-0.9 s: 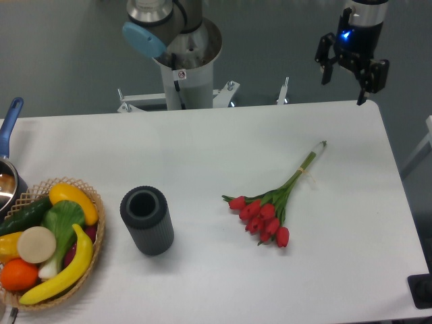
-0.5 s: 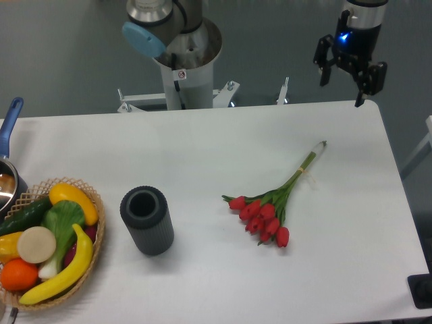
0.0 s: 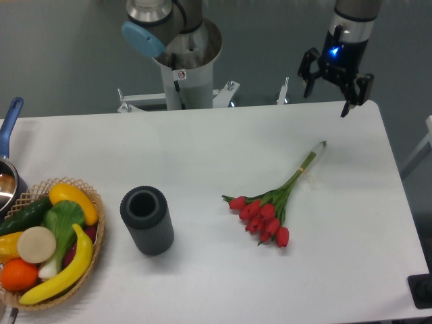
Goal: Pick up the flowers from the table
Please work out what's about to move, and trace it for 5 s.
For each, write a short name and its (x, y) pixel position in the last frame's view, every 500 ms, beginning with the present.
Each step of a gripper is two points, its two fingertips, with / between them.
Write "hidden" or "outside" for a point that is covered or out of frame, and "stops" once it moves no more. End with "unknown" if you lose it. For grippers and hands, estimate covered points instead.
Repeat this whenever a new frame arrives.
gripper: (343, 114)/(309, 96) (330, 146)/(297, 128) (316, 170)/(285, 152) (309, 183)/(281, 162) (304, 186)/(277, 165) (303, 187)/(277, 167) (299, 186)/(282, 174) (297, 185)/(288, 178) (295, 183)/(291, 180) (308, 180)/(303, 177) (297, 177)/(291, 175)

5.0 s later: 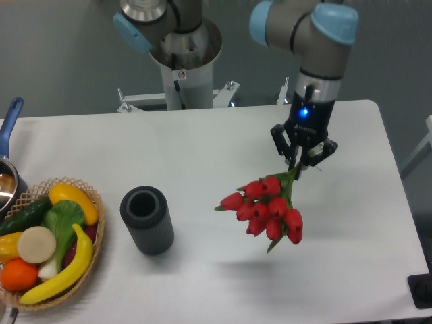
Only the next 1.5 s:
bunch of red tulips: (270, 201) (271, 186) (277, 175) (281, 172)
gripper: (297, 177)/(291, 175) (286, 167)/(279, 165) (291, 163)/(283, 160) (294, 162)/(287, 160)

